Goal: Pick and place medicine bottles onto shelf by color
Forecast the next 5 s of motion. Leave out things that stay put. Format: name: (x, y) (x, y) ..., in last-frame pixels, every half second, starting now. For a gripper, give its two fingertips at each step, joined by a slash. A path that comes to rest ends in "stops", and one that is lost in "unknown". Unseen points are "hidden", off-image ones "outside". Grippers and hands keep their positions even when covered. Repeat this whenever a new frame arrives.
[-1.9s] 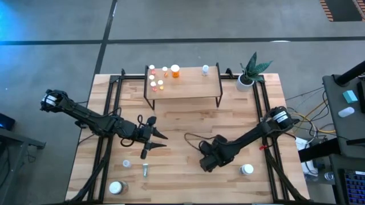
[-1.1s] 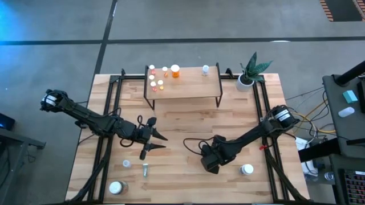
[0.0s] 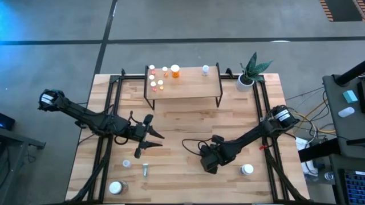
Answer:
small yellow bottle with white cap: hidden (193, 153) (186, 154) (186, 154) (186, 154) (186, 154) (185, 154) (185, 154) (184, 153) (183, 150) (178, 137)
robot's left gripper: (165, 139)/(163, 145) (163, 138)/(162, 144) (171, 137)/(167, 149) (183, 144)/(178, 155) (188, 150)/(182, 161) (188, 152)/(184, 160) (186, 152)/(183, 158) (186, 152)/(183, 158) (186, 152)/(184, 156) (186, 152)/(184, 156) (181, 139)/(179, 144)
robot's right gripper: (208, 156)/(209, 152) (198, 158)/(198, 154) (191, 161)/(191, 156) (190, 160)/(190, 156) (190, 159)/(189, 155) (190, 159)/(189, 155) (190, 159)/(189, 155) (190, 158)/(189, 154) (189, 158)/(189, 153) (189, 158)/(189, 152) (195, 149)/(195, 140)

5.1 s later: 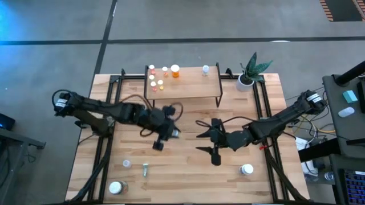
small yellow bottle with white cap: (177, 134) (175, 97) hidden hidden hidden hidden hidden hidden (169, 83) stops
robot's left gripper: (180, 132)/(179, 136) (175, 95)/(175, 99) (172, 82)/(172, 86) (171, 79)/(172, 82) (169, 80)/(170, 83) (169, 81)/(169, 84) (169, 79)/(169, 85) (165, 72)/(167, 79) (159, 86)/(159, 93) (147, 126)/(146, 133) (139, 147)/(140, 153)
robot's right gripper: (196, 147)/(197, 137) (198, 141)/(199, 131) (197, 133)/(198, 124) (197, 133)/(198, 124) (197, 134)/(198, 124) (197, 134)/(198, 124) (197, 134)/(198, 124) (197, 134)/(198, 124) (197, 134)/(198, 124) (197, 134)/(198, 124) (199, 131)/(201, 122)

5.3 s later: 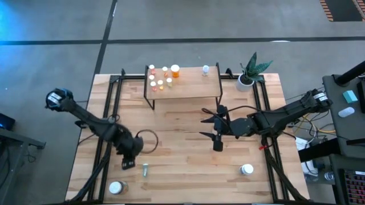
small pale lavender bottle: hidden hidden hidden hidden hidden (160, 132) (168, 118) (176, 108) stops
robot's left gripper: (132, 155)/(132, 161) (126, 158)/(127, 165) (126, 163)/(127, 169) (126, 163)/(126, 169) (127, 164)/(127, 169) (148, 144)/(148, 150) (170, 112)/(169, 118) (177, 105)/(175, 111) stops
robot's right gripper: (200, 132)/(201, 122) (200, 132)/(201, 122) (200, 132)/(201, 122) (200, 132)/(201, 122) (199, 132)/(201, 122) (200, 127)/(202, 118) (202, 114)/(206, 106) (194, 110)/(195, 101) (183, 112)/(185, 101) (178, 112)/(180, 102) (177, 112)/(178, 103)

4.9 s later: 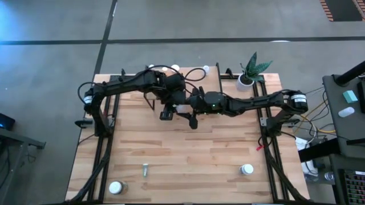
small pale lavender bottle: (179, 108) (179, 108) (179, 107) (182, 101) (190, 81) (195, 66) hidden hidden hidden hidden (197, 76)
robot's left gripper: (177, 106)/(176, 111) (177, 106)/(176, 111) (176, 106)/(176, 111) (168, 97)/(168, 103) (167, 96)/(167, 102) (159, 97)/(159, 104) (162, 100)/(162, 107) (163, 101)/(163, 107) (163, 101)/(163, 107) (163, 103)/(163, 109) (163, 104)/(163, 111)
robot's right gripper: (177, 113)/(178, 103) (177, 111)/(178, 104) (178, 110)/(179, 104) (182, 103)/(183, 98) (190, 78)/(192, 74) (194, 68)/(195, 64) (195, 74)/(196, 69) (196, 76)/(197, 72) (196, 78)/(197, 74) (195, 78)/(197, 71) (198, 75)/(200, 67)

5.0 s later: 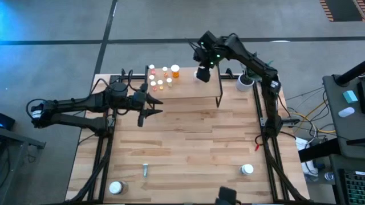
large white medicine bottle: (246, 170) (246, 170) (246, 170) (246, 170) (246, 170) (246, 170) (246, 169) (233, 155) (215, 122) (209, 100) (209, 90)
robot's left gripper: (163, 104)/(163, 111) (164, 113)/(163, 120) (162, 114)/(161, 121) stops
robot's right gripper: (198, 75)/(200, 67) (206, 113)/(206, 103) (228, 155)/(229, 145) (240, 170)/(244, 161) (247, 174)/(255, 164) (247, 175)/(254, 165) (250, 174)/(254, 167) (238, 163)/(241, 156) (215, 128)/(218, 121) (211, 87)/(216, 83) (208, 82)/(212, 78)

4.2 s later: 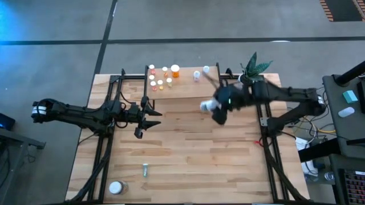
large white medicine bottle: (209, 105) (209, 96) (209, 86) (208, 76) (209, 79) stops
robot's left gripper: (162, 115)/(161, 122) (162, 116)/(161, 122) (163, 116)/(162, 123) (163, 117)/(162, 123) (163, 117)/(162, 123) (163, 117)/(162, 123) (163, 117)/(162, 123) (163, 117)/(162, 123) (168, 118)/(167, 124) (167, 123)/(165, 129) (151, 141)/(150, 147)
robot's right gripper: (212, 110)/(215, 103) (207, 81)/(212, 77) (208, 81)/(212, 75) (210, 84)/(214, 79) (210, 85)/(214, 80) (209, 84)/(214, 78) (214, 81)/(220, 73) (216, 91)/(222, 81) (207, 131)/(209, 119) (203, 142)/(204, 131) (202, 142)/(203, 130)

